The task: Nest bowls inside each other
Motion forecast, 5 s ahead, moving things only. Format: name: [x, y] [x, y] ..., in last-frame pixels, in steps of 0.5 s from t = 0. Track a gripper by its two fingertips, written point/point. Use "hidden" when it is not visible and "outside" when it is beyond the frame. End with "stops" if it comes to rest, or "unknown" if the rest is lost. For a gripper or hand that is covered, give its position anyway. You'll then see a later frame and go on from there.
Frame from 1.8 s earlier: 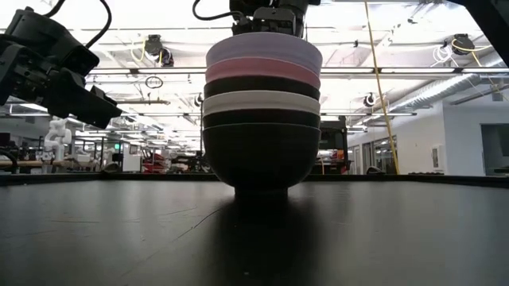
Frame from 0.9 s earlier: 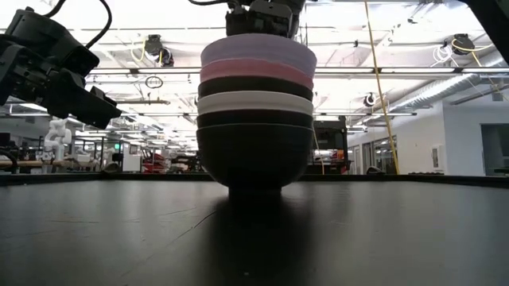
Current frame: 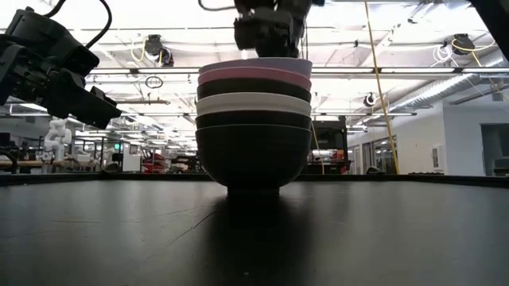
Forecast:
left gripper: [122, 112]/[117, 103] [122, 112]/[117, 103] [122, 112]/[117, 103] [120, 107]/[112, 97] [118, 98]/[103, 87] [119, 87]/[104, 77] [121, 75]/[110, 67] [124, 62]/[117, 56] [122, 63]/[116, 57] [121, 90]/[116, 83] [119, 101]/[113, 93]
right gripper: [265, 75]/[274, 93] [261, 80]/[270, 97] [252, 69]/[264, 84] [257, 55]/[268, 66] [273, 45]/[279, 51] [302, 51]/[306, 55] [339, 68]/[343, 72] [377, 85]/[380, 88] [393, 94]/[396, 96] [391, 89]/[394, 92] [390, 90]/[393, 92]

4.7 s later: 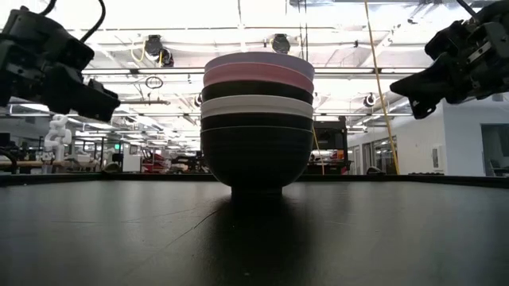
left gripper: [120, 102]/[117, 95] [119, 100]/[111, 92] [117, 98]/[105, 88] [116, 95]/[99, 85] [111, 68]/[100, 62] [101, 55]/[88, 49] [98, 54]/[85, 46] [104, 57]/[92, 50] [110, 61]/[99, 53] stops
right gripper: [390, 87]/[393, 89] [389, 92]/[393, 95] [389, 98]/[392, 100] [389, 103]/[392, 106] [387, 95]/[391, 98] stops

